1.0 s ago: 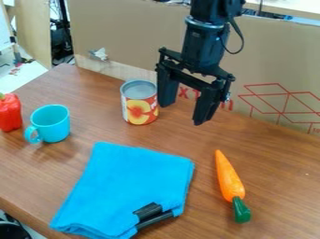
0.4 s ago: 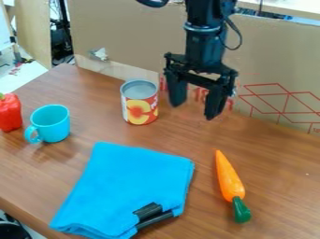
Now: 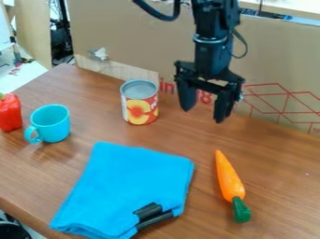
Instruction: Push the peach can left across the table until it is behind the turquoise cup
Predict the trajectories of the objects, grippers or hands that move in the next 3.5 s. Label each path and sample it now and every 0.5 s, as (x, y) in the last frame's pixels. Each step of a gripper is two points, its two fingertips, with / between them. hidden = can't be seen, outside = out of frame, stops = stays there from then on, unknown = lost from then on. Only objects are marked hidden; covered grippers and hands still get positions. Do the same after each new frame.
peach can: (139, 102) (139, 102) (139, 102) (127, 100) (104, 95) (75, 91) (66, 91) (65, 91)
black robot gripper: (187, 110)/(218, 122) (178, 108)/(207, 119) (168, 106)/(196, 116) (150, 105)/(177, 113) (123, 103)/(150, 109) (92, 99)/(118, 105) (76, 81)/(103, 88) (94, 65)/(124, 75)

